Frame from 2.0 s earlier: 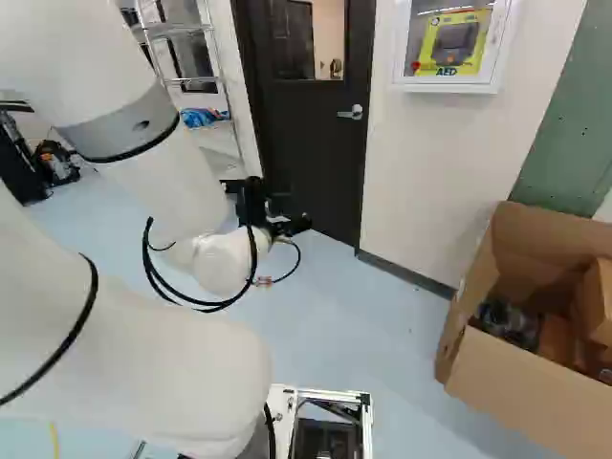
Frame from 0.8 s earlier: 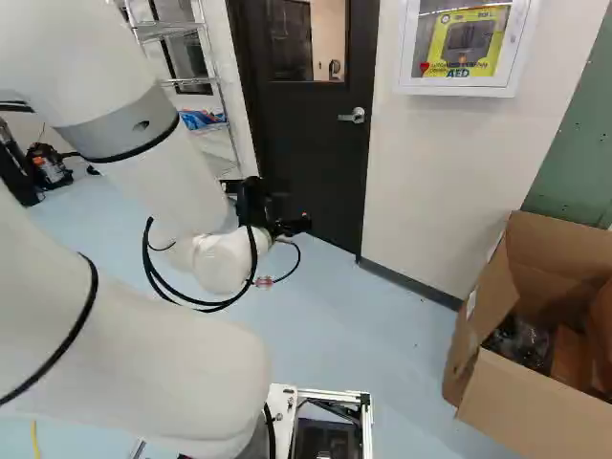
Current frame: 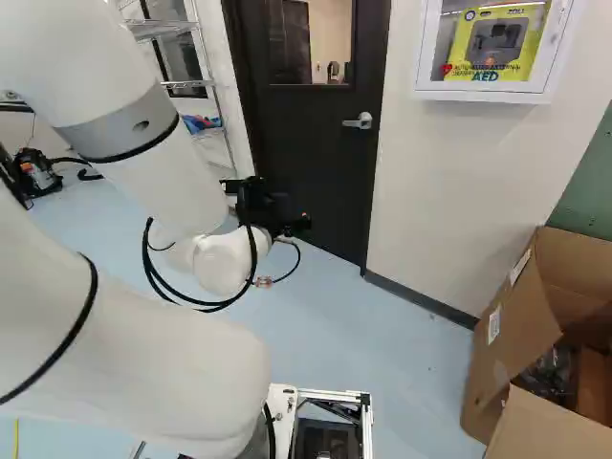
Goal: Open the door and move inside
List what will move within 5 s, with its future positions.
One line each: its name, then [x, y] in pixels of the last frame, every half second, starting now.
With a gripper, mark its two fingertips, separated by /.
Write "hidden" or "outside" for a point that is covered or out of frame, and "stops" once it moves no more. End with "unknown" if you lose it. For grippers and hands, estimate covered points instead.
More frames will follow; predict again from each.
dark door with window and silver lever handle: [311, 120] [297, 123] [272, 127] [254, 132] [250, 135] [248, 138] [252, 141] [255, 143] stops
black robot gripper: [305, 216]/[311, 222] [305, 216]/[311, 222] [305, 216]/[311, 222] [305, 216]/[311, 222] [305, 216]/[311, 222] [305, 216]/[311, 222] [305, 216]/[311, 222] [305, 216]/[311, 222] [305, 210]/[311, 216] [305, 205]/[311, 210] [305, 188]/[311, 193]

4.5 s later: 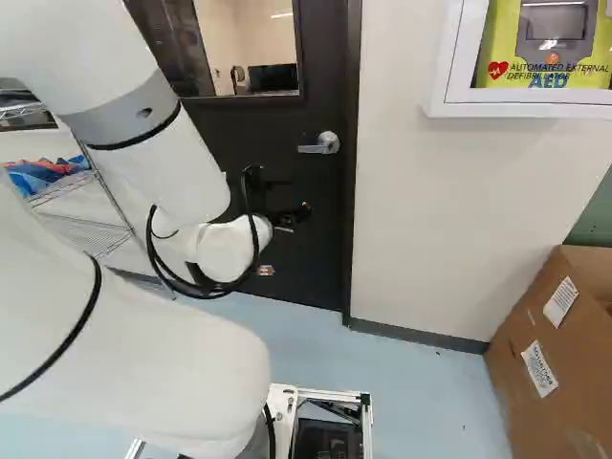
black robot gripper: [305, 205]/[311, 210] [305, 188]/[311, 193] [306, 172]/[312, 177] [306, 156]/[312, 161] [307, 143]/[312, 147] [308, 134]/[314, 138] [310, 135]/[315, 140] [311, 141]/[317, 146] [313, 150]/[318, 155] [315, 161]/[321, 165] [319, 166]/[324, 170]

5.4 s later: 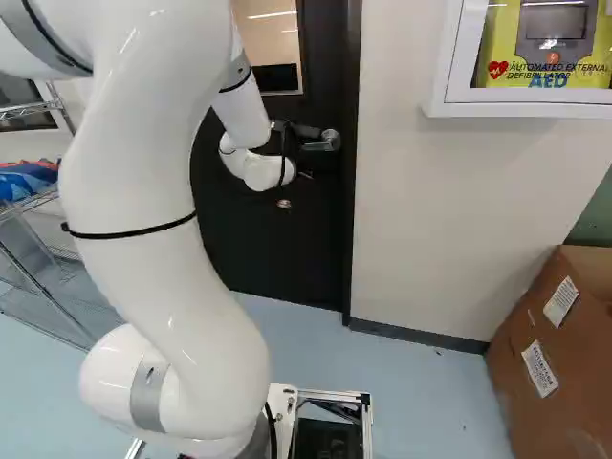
black robot gripper: [327, 169]/[332, 173] [330, 165]/[335, 169] [331, 161]/[336, 164] [330, 157]/[335, 161] [328, 155]/[333, 159] [325, 155]/[330, 159] [313, 153]/[318, 157] [298, 151]/[303, 154] [287, 148]/[292, 152] [283, 148]/[287, 152] [281, 149]/[286, 153]

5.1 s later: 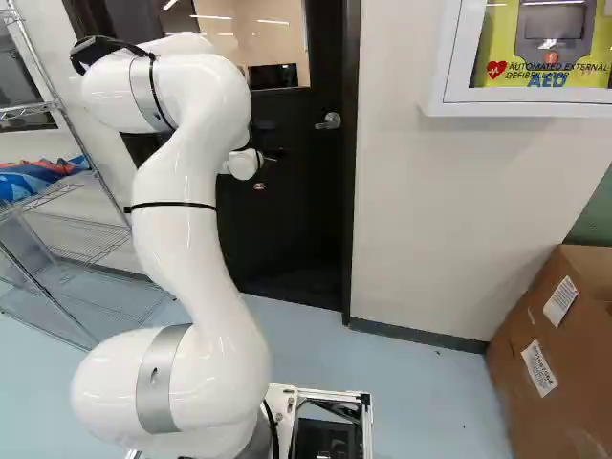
black robot gripper: [281, 149]/[286, 153] [283, 152]/[287, 156] [283, 155]/[289, 159] [285, 159]/[291, 163] [286, 162]/[292, 166] [287, 167]/[293, 171] [290, 171]/[296, 175] [296, 176]/[302, 181] [307, 179]/[313, 184] stops

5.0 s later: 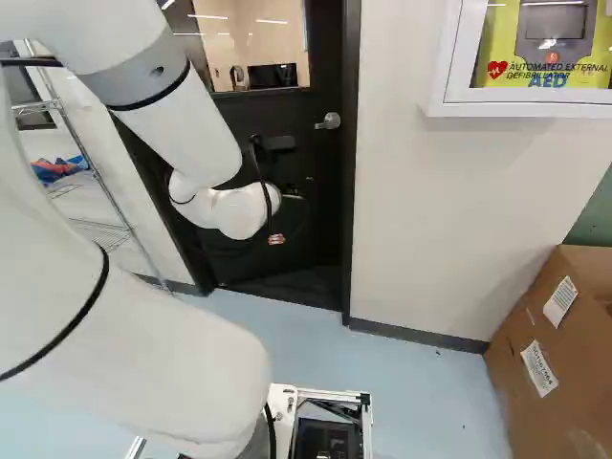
dark door with window and silver lever handle: [260, 131] [259, 132] [259, 134] [260, 137] [260, 140] [262, 144] [264, 148] [267, 152] [271, 155] stops

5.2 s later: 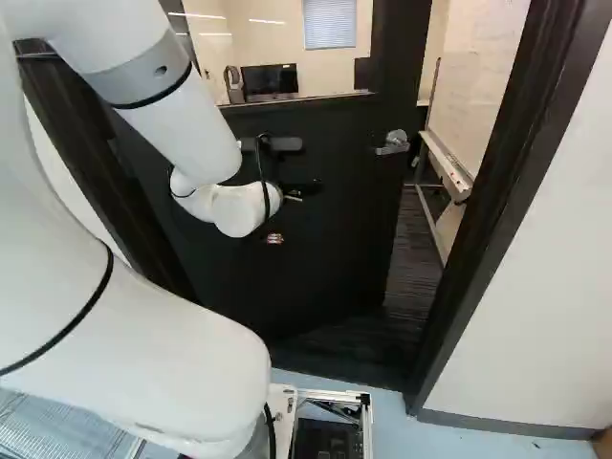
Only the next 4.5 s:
dark door with window and silver lever handle: [274, 157] [274, 157] [271, 156] [264, 154] [256, 151] [248, 148] [240, 146] [231, 145] [222, 144] [215, 143]
black robot gripper: [316, 181]/[321, 186] [324, 186]/[328, 192] [326, 187]/[329, 193] [321, 183]/[324, 188] [315, 177]/[318, 183] [309, 173]/[311, 178] [301, 168]/[304, 173] [294, 164]/[297, 168] [286, 160]/[290, 165] [278, 157]/[282, 162]

